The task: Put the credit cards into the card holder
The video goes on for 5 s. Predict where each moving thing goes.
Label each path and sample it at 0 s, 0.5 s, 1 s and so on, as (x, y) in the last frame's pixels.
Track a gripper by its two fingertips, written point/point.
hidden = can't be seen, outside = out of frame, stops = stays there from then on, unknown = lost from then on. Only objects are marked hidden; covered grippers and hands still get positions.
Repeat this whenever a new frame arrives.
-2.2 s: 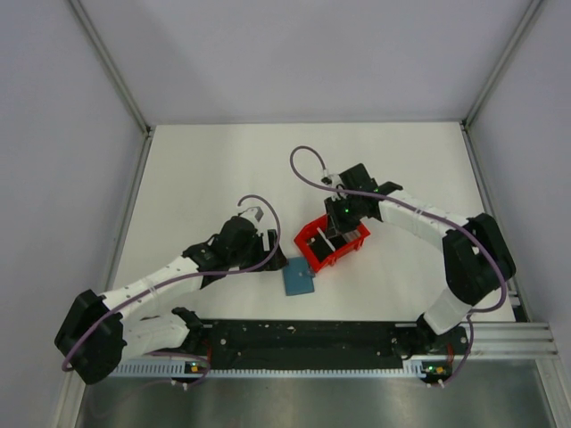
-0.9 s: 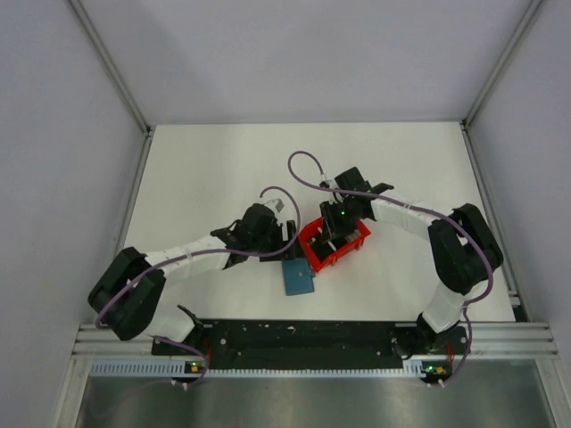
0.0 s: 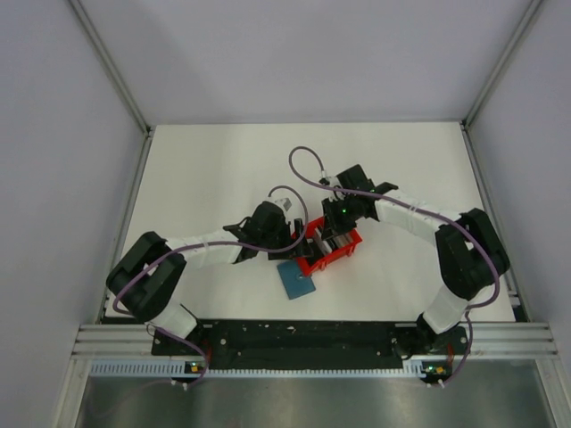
black credit card: (330, 242) (330, 239) (334, 238) (376, 242) (382, 251) (385, 256) (384, 254) (382, 252) (376, 244) (344, 243) (345, 231)
robot's left gripper: (293, 256)/(312, 253) (293, 256)/(312, 254) (292, 256)/(312, 254) (274, 240)/(297, 240) (264, 245)/(287, 245) (263, 246)/(287, 246) (264, 246)/(287, 246) (267, 248)/(290, 249) (265, 248)/(288, 248) (255, 249)/(279, 247) (251, 251)/(276, 249)
robot's right gripper: (323, 238)/(324, 238) (325, 233)/(325, 233) (333, 226)/(333, 226) (379, 231)/(379, 231) (385, 250)/(385, 250) (385, 255)/(386, 255) (383, 249)/(385, 249) (383, 246)/(384, 246) (378, 234)/(378, 234) (339, 239)/(339, 239) (338, 217)/(338, 217)

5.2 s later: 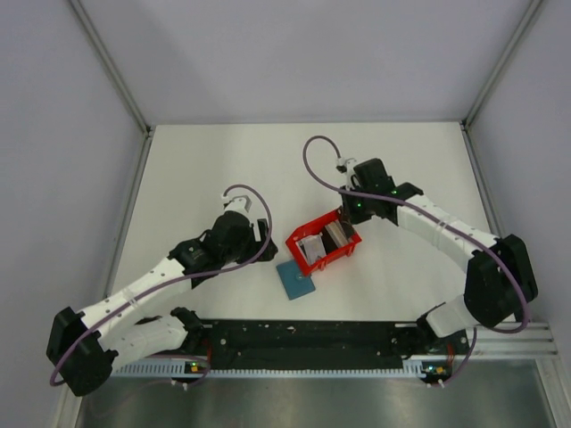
red plastic bin: (324, 242) (337, 234) (343, 232) stops
black credit card: (346, 225) (362, 219) (355, 209) (314, 252) (292, 263) (291, 261) (302, 264) (311, 268) (313, 273) (305, 272) (292, 274)
silver credit card: (312, 249) (326, 240) (331, 237) hidden hidden hidden hidden hidden hidden hidden hidden
robot's left gripper: (251, 251)/(276, 249) (251, 250)/(275, 249) (253, 257)/(277, 256) (230, 271)/(256, 264) (221, 275)/(250, 265) (220, 276)/(250, 266) (224, 275)/(253, 265) (239, 276)/(267, 271) (254, 281)/(279, 277) (268, 282)/(271, 282) (271, 280)/(271, 280)
robot's right gripper: (344, 219)/(344, 219) (364, 213)/(364, 213) (353, 206)/(353, 206) (309, 254)/(309, 254) (288, 257)/(288, 257) (289, 258)/(289, 258) (298, 258)/(298, 258) (311, 261)/(311, 261) (313, 268)/(313, 268) (304, 269)/(304, 269) (289, 269)/(290, 269)

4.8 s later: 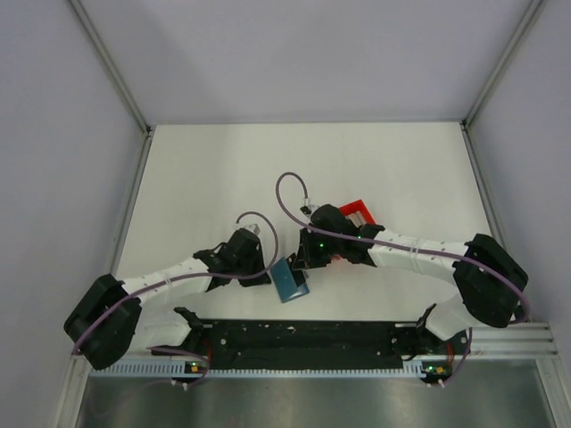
blue card holder: (289, 280) (287, 283) (284, 283) (283, 278) (281, 276) stops
black credit card: (296, 270) (283, 282) (275, 286) (274, 285) (276, 282) (280, 277) (285, 272) (293, 270) (300, 272) (298, 272) (294, 270)
robot's left gripper: (270, 281)/(270, 281) (270, 279)/(270, 279) (259, 278)/(259, 278) (235, 278)/(251, 273) (248, 271)/(268, 264) (255, 276)/(269, 271) (258, 275)/(258, 275) (257, 274)/(257, 274) (258, 274)/(258, 274) (260, 275)/(260, 275) (263, 275)/(263, 275)
robot's right gripper: (294, 267)/(294, 267) (280, 282)/(280, 282) (272, 285)/(272, 285) (274, 282)/(274, 282) (274, 281)/(275, 281) (274, 280)/(274, 280) (276, 277)/(276, 277) (297, 266)/(297, 266) (299, 269)/(299, 269) (293, 269)/(293, 269) (286, 267)/(286, 267)

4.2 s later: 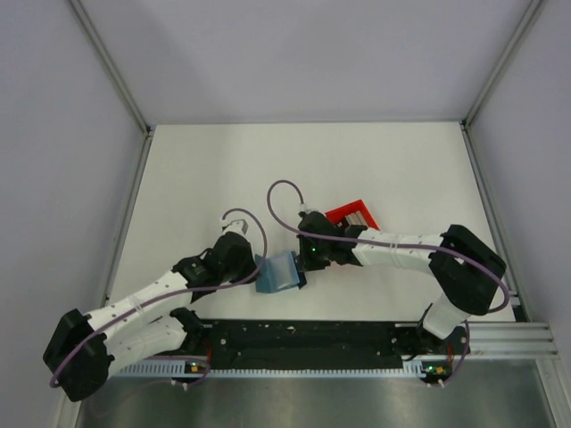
black credit card: (301, 273) (296, 271) (292, 269) (288, 267) (289, 263) (271, 266) (272, 267) (286, 271) (296, 270) (303, 268) (308, 261)
robot's right gripper: (299, 268)/(299, 268) (286, 267)/(286, 267) (287, 267)/(287, 267) (289, 264)/(289, 264) (287, 260)/(287, 260) (270, 260)/(270, 260) (271, 261)/(271, 261) (283, 264)/(283, 264) (296, 271)/(296, 271) (303, 264)/(303, 264) (310, 257)/(310, 257)

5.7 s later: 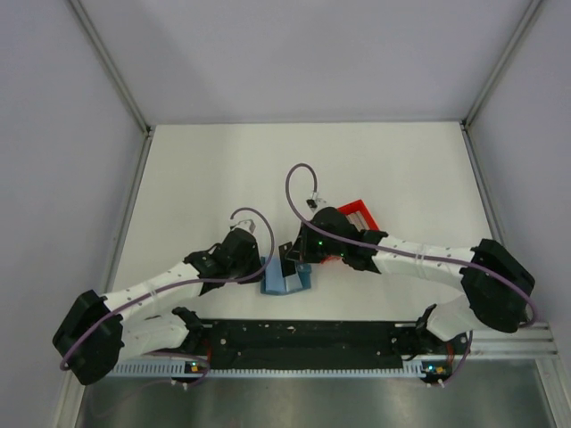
black credit card: (287, 259) (290, 271) stops
robot's right gripper: (287, 256)/(287, 256) (291, 269)/(291, 269) (292, 271)/(292, 271) (290, 268)/(290, 268) (292, 268)/(292, 268) (292, 265)/(292, 265) (290, 266)/(290, 266) (290, 266)/(290, 266) (287, 268)/(287, 268) (293, 266)/(300, 266) (289, 270)/(296, 270)

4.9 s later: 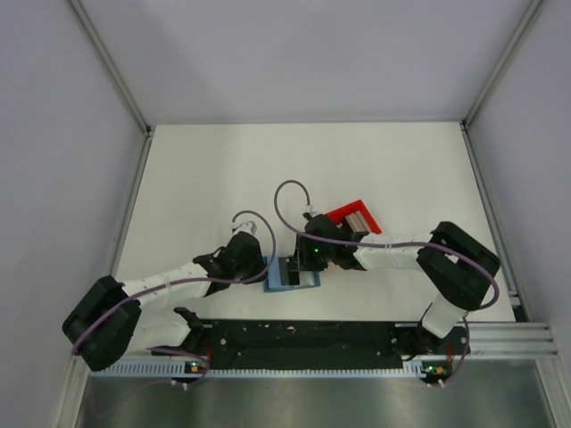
black credit card: (289, 271) (285, 272) (279, 273) (278, 275) stops
robot's right gripper: (290, 269)/(297, 269) (285, 271)/(291, 271) (281, 271)/(286, 271) (286, 269)/(292, 269) (302, 249)/(314, 248) (324, 230)/(337, 230) (327, 237)/(346, 236) (332, 235)/(341, 234) (335, 231)/(338, 231) (333, 225)/(345, 224) (345, 227)/(362, 222)

